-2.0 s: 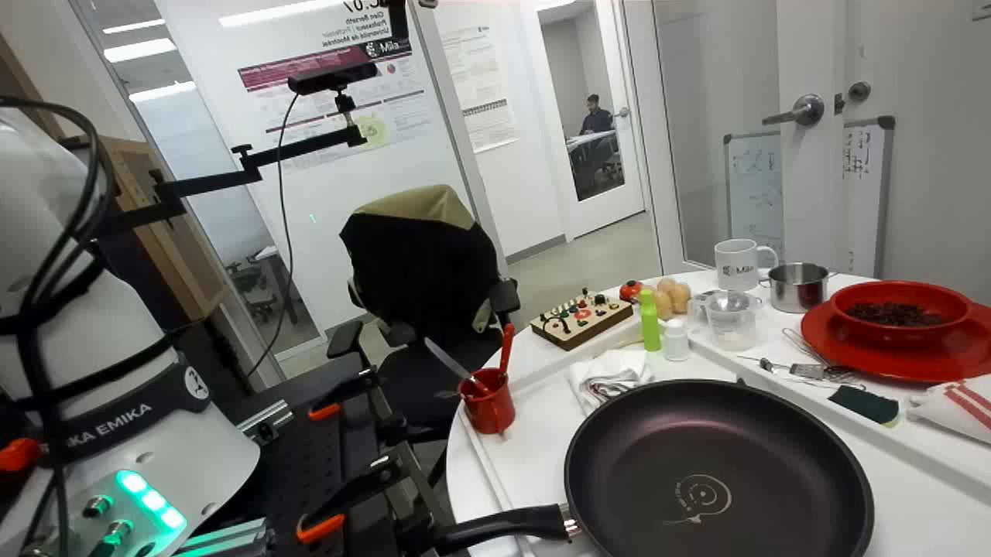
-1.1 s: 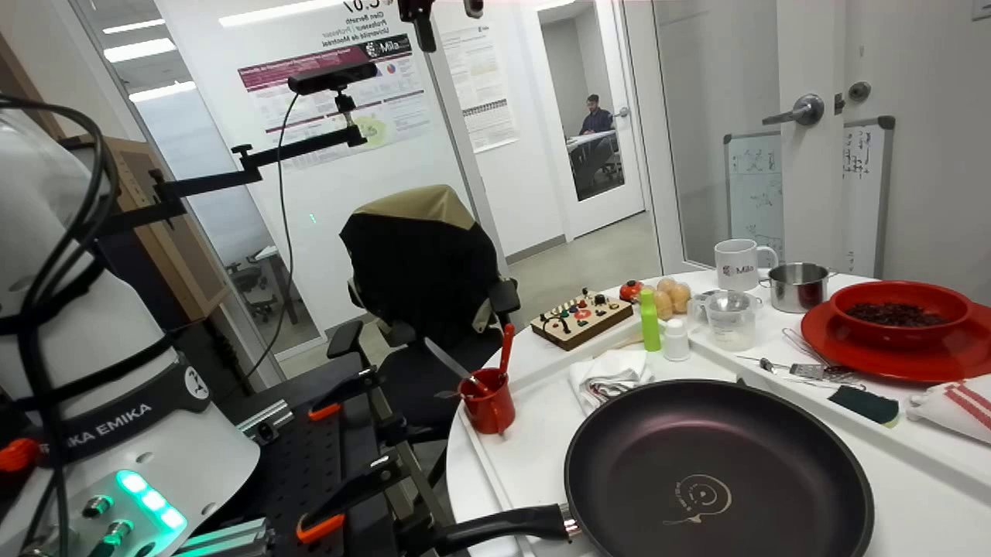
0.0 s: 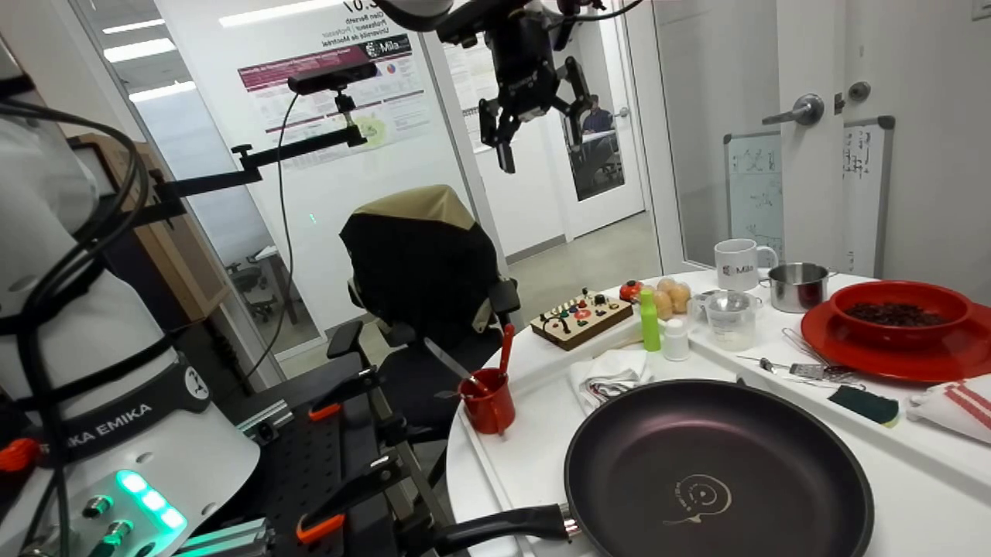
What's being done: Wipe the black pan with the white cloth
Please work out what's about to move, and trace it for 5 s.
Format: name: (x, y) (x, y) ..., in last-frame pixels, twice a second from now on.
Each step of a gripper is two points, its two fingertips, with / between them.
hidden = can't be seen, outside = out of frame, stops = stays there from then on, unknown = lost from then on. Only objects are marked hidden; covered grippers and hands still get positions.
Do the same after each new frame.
gripper: (578, 149)/(517, 172) (579, 147)/(518, 171) (584, 174)/(522, 193) (619, 218)/(559, 236) (630, 240)/(576, 259) (633, 246)/(580, 266) (640, 256)/(590, 278) (637, 298)/(588, 317) (638, 346)/(587, 356) (645, 354)/(595, 364) (642, 357)/(592, 367)

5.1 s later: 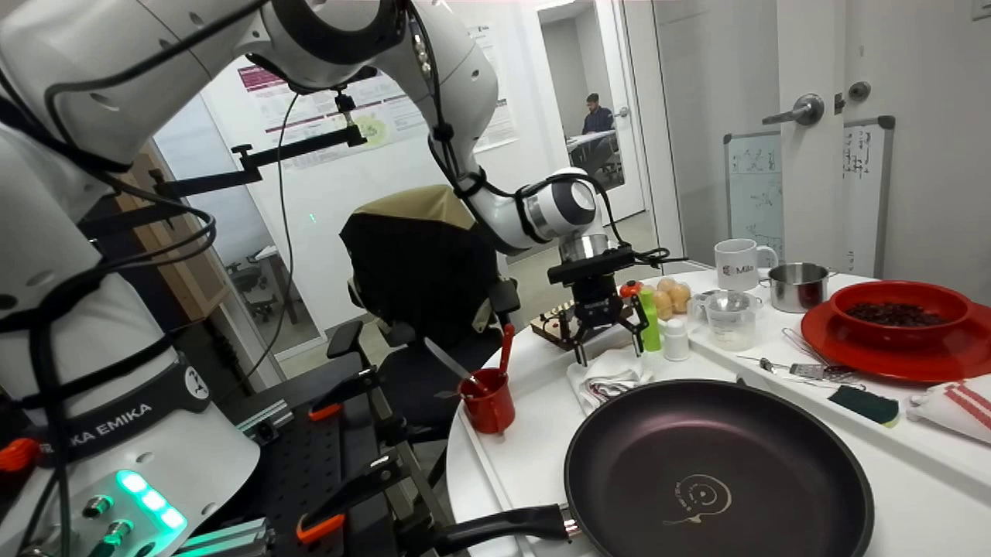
white cloth: (610, 379) (610, 379) (610, 379) (610, 379) (612, 381) (612, 378) (609, 376) (607, 375) (606, 361) (617, 342) (635, 357)
gripper: (639, 356)/(589, 366) (636, 350)/(588, 362) (646, 346)/(598, 360) (647, 354)/(599, 366) (644, 367)/(598, 378) (636, 372)/(614, 378) (625, 380)/(623, 380) (624, 376)/(621, 377) (625, 359)/(622, 360) (646, 339)/(643, 340) (674, 354)/(671, 354)

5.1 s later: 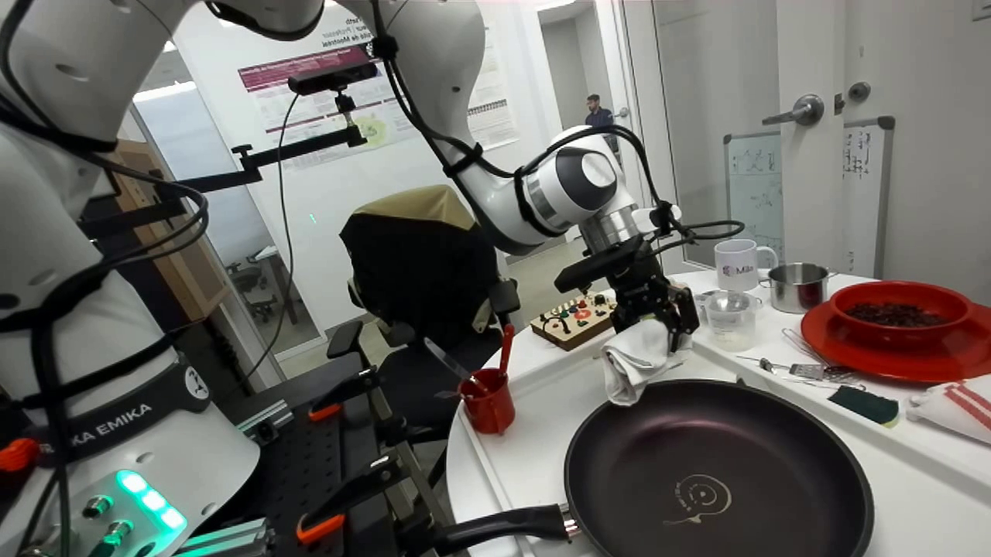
white cloth: (638, 359) (643, 387) (654, 409) (662, 424) (670, 429) (685, 446) (702, 468) (717, 492) (731, 518) (742, 523) (728, 499)
gripper: (676, 358)/(673, 359) (686, 391)/(683, 391) (693, 415)/(690, 415) (705, 434)/(702, 433) (708, 435)/(705, 435) (728, 459)/(725, 459) (744, 486)/(742, 485) (769, 525)/(766, 524) (777, 554)/(775, 552) outside (769, 529)/(767, 528)

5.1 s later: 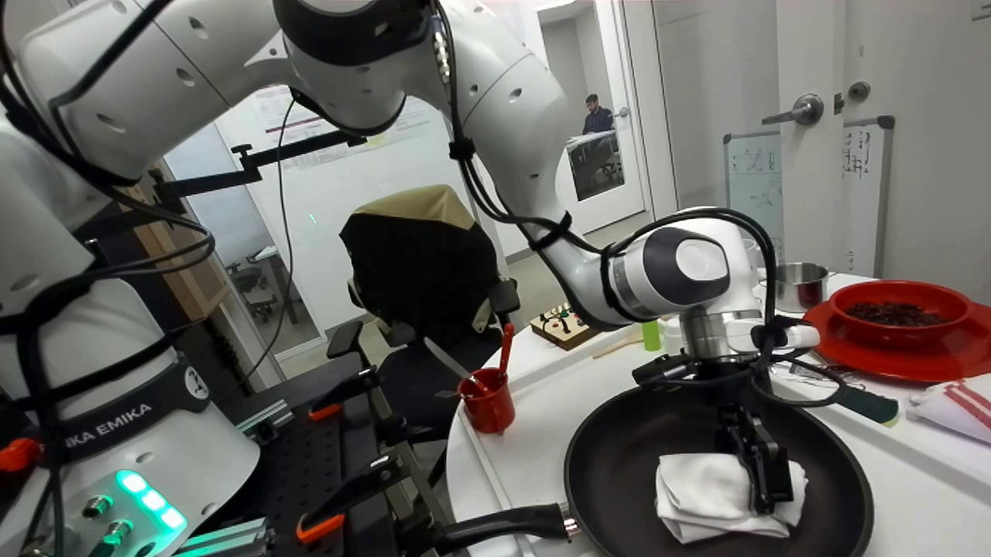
white cloth: (726, 495) (720, 481) (707, 457) (693, 442) (690, 440) (687, 444) (695, 470) (707, 493) (715, 503) (726, 513) (737, 525)
gripper: (767, 525)/(765, 524) (759, 508)/(757, 506) (745, 481)/(743, 480) (727, 458)/(725, 457) (724, 456)/(722, 456) (723, 461)/(721, 461) (729, 486)/(726, 485) (753, 524)/(751, 523) (756, 528)/(754, 527) (771, 543)/(769, 542) (784, 555)/(781, 554)

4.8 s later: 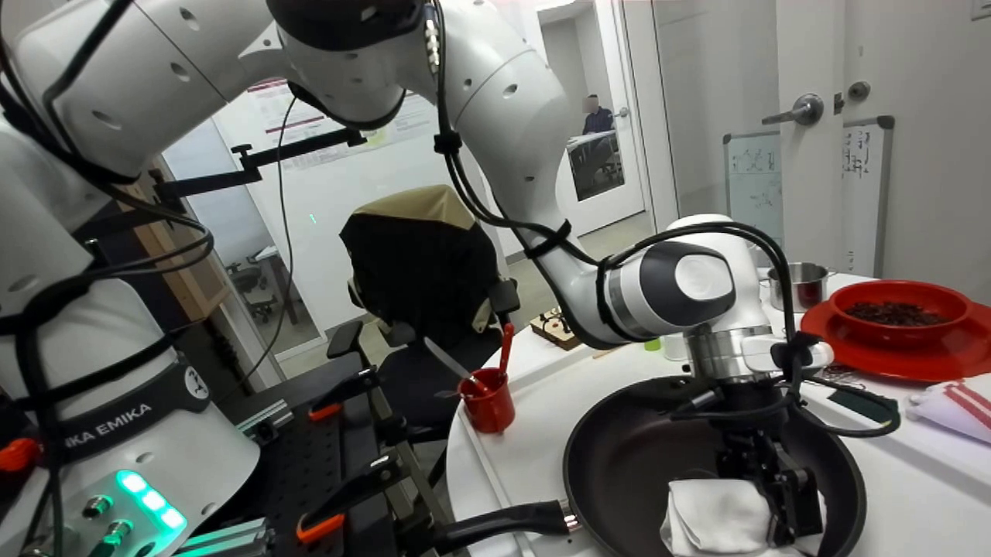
white cloth: (737, 525) (731, 522) (711, 513) (685, 505) (670, 494) (661, 479) (656, 469) (651, 456) (652, 440) (667, 438) (693, 444)
gripper: (785, 555)/(782, 555) (781, 552)/(778, 550) (761, 526)/(757, 525) (725, 510)/(721, 509) (705, 497)/(701, 497) (691, 476)/(687, 476) (689, 473)/(686, 473) (674, 451)/(671, 451) (670, 433)/(667, 433) (692, 430)/(689, 430) (721, 436)/(718, 436)

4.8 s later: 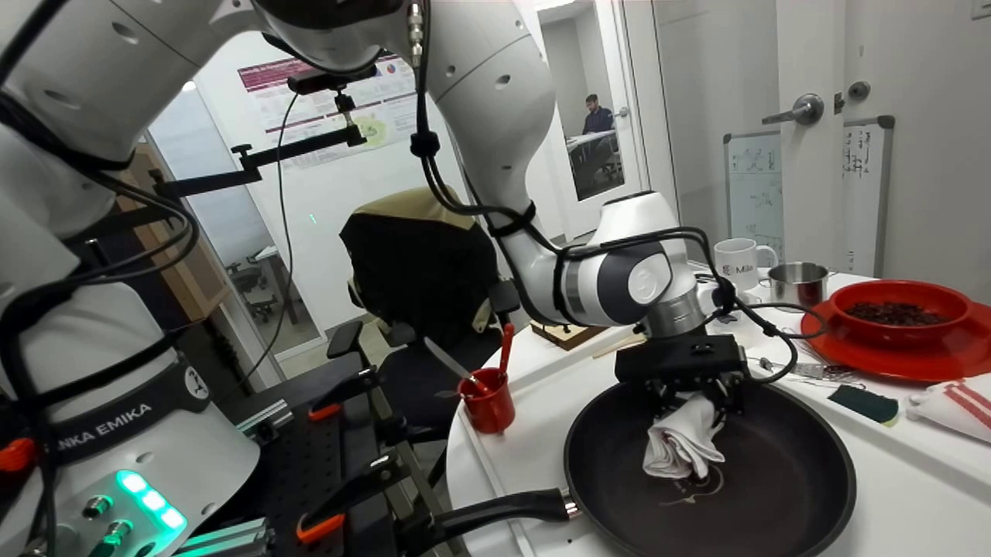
white cloth: (683, 438) (709, 452) (731, 469) (737, 482) (749, 499) (760, 515) (732, 507) (702, 495) (676, 482) (657, 466) (643, 456)
gripper: (710, 432)/(707, 432) (741, 444)/(738, 444) (768, 460)/(764, 460) (776, 474)/(772, 474) (800, 497)/(796, 497) (810, 510)/(805, 510) (772, 502)/(768, 502) (728, 485)/(724, 486) (700, 472)/(697, 472) (680, 457)/(677, 457) (662, 444)/(658, 444)

